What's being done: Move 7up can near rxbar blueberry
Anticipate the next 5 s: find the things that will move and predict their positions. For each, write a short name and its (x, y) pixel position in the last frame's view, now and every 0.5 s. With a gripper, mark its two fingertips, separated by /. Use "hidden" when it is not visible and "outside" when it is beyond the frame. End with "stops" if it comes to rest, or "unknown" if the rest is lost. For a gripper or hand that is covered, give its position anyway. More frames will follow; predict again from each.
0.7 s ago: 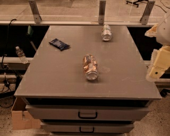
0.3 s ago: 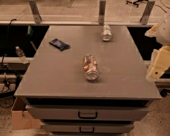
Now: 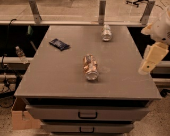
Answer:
green and silver 7up can: (107, 33) (107, 33) (107, 33) (107, 33) (107, 33) (107, 33) (107, 32) (107, 32) (107, 31) (105, 28) (96, 25)
robot gripper: (142, 73)/(142, 32) (126, 55)/(133, 24) (118, 45)/(127, 23) (112, 40)/(122, 24) (105, 37)/(113, 25) (97, 37)/(108, 26) (96, 37)/(108, 28) (100, 38)/(111, 30) (101, 38)/(111, 32) (101, 36)/(109, 31) (93, 33)/(101, 27)

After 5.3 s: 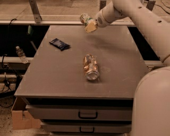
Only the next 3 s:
green and silver 7up can: (88, 22) (76, 26) (70, 33) (71, 36) (72, 38) (72, 39) (73, 40)
robot gripper: (87, 31)/(93, 24) (77, 36)/(82, 26) (73, 42)/(77, 32) (74, 44)/(78, 35) (75, 46)/(79, 36) (75, 48)/(80, 35) (75, 49)/(81, 35)

